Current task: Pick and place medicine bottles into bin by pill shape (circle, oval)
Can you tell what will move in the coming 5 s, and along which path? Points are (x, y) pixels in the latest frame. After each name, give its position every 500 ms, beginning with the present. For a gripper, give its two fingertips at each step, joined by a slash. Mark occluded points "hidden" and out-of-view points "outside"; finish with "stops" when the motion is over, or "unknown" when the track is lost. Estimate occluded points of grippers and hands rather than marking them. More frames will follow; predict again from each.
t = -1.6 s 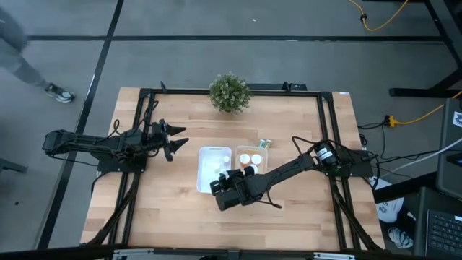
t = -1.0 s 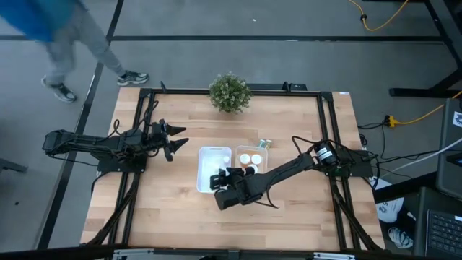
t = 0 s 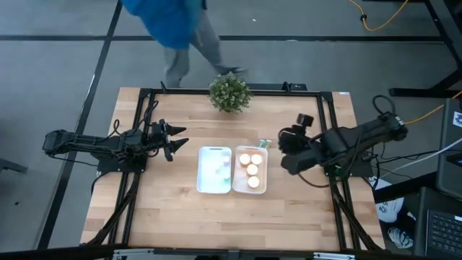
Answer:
small yellow medicine bottle: (268, 144) (268, 144) (268, 144) (268, 144) (268, 144) (268, 144) (268, 144) (268, 144) (268, 147) (268, 151) (269, 155)
robot's right gripper: (281, 138)/(284, 130) (287, 139)/(292, 133) (286, 136)/(290, 132) (274, 135)/(276, 130) (275, 136)/(275, 129) (275, 136)/(275, 129) (274, 143)/(273, 130) (270, 148)/(266, 135) (271, 151)/(268, 141) (274, 156)/(272, 150) (280, 168)/(279, 163)

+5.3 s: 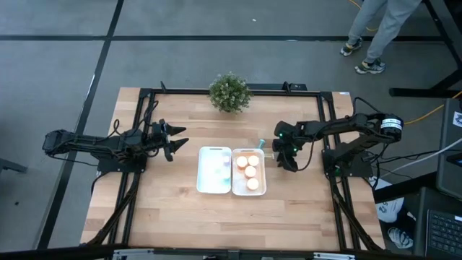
robot's right gripper: (280, 166)/(279, 161) (279, 158)/(278, 152) (284, 150)/(285, 144) (279, 142)/(281, 135) (279, 144)/(284, 133) (279, 158)/(281, 147) (275, 162)/(276, 151) stops

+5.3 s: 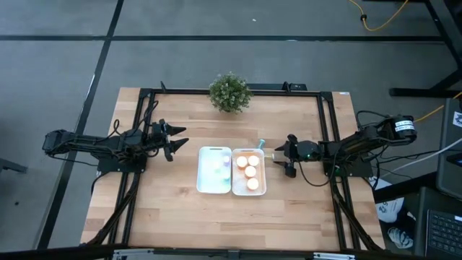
small yellow medicine bottle: (269, 155) (269, 155) (269, 156) (270, 150) (271, 141) hidden (303, 188) stops
robot's right gripper: (273, 162)/(274, 150) (271, 163)/(272, 152) (267, 162)/(267, 154) (268, 156)/(268, 152) (273, 139)/(275, 134) (292, 159)/(295, 155) (302, 192)/(305, 188) (299, 195)/(302, 191) (298, 195)/(302, 191) (298, 195)/(303, 190) (296, 195)/(304, 187)

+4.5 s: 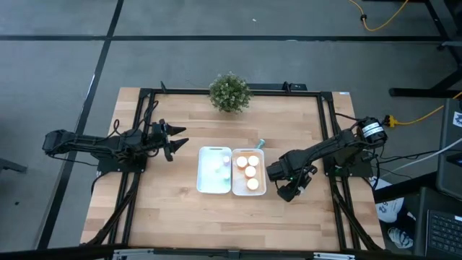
robot's right gripper: (298, 195)/(303, 190) (296, 195)/(304, 187) (290, 187)/(301, 178) (298, 194)/(310, 186) (296, 196)/(308, 187) (294, 195)/(306, 188) (295, 192)/(303, 187) (297, 192)/(302, 189) (288, 181)/(293, 178) (248, 165)/(251, 160) (220, 175)/(221, 170)

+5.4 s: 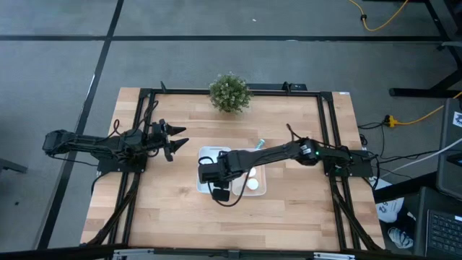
robot's right gripper: (219, 182)/(220, 177) (220, 184)/(221, 179) (223, 186)/(224, 181) (223, 186)/(224, 180) (222, 187)/(224, 178) (227, 181)/(229, 171) (266, 187)/(270, 176) (278, 174)/(283, 167) (275, 144)/(280, 138) (264, 133)/(266, 126) (262, 131)/(263, 124)

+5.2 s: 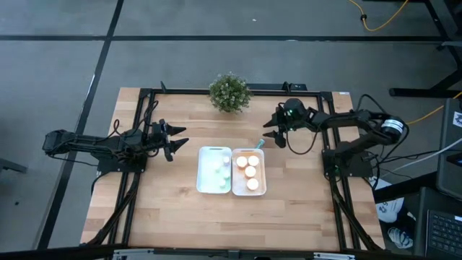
robot's right gripper: (263, 134)/(263, 127) (266, 143)/(262, 127) (265, 149)/(260, 135) (262, 149)/(259, 137) (262, 147)/(260, 139) (262, 144)/(261, 139) (264, 144)/(261, 132) (261, 147)/(256, 134) (261, 149)/(257, 138) (261, 149)/(259, 141) (263, 140)/(262, 134)

